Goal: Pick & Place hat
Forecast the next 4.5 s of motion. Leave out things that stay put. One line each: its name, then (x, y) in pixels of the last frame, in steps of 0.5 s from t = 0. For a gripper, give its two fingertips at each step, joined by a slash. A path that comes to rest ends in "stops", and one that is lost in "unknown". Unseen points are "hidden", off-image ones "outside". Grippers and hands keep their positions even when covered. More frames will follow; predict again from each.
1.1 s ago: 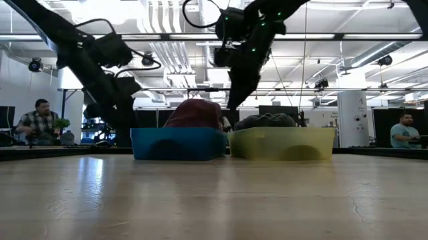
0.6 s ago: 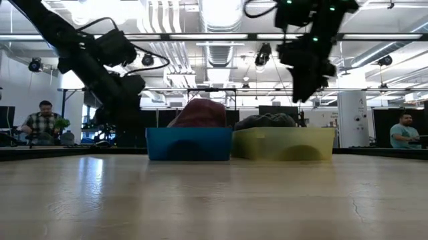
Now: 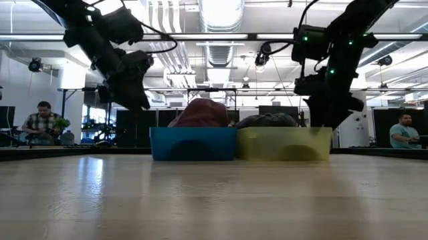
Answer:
robot's left gripper: (142, 112)/(147, 107) (153, 86)/(158, 77) (160, 25)/(165, 8) outside outside outside (86, 22)/(75, 4) (88, 28)/(77, 11) (88, 80)/(79, 67) (97, 67)/(88, 53)
robot's right gripper: (313, 134)/(323, 136) (295, 113)/(303, 116) (315, 5)/(314, 24) outside/(339, 11) outside (351, 5)/(336, 32) outside/(347, 2) outside/(346, 5) outside/(343, 3) outside/(346, 3)

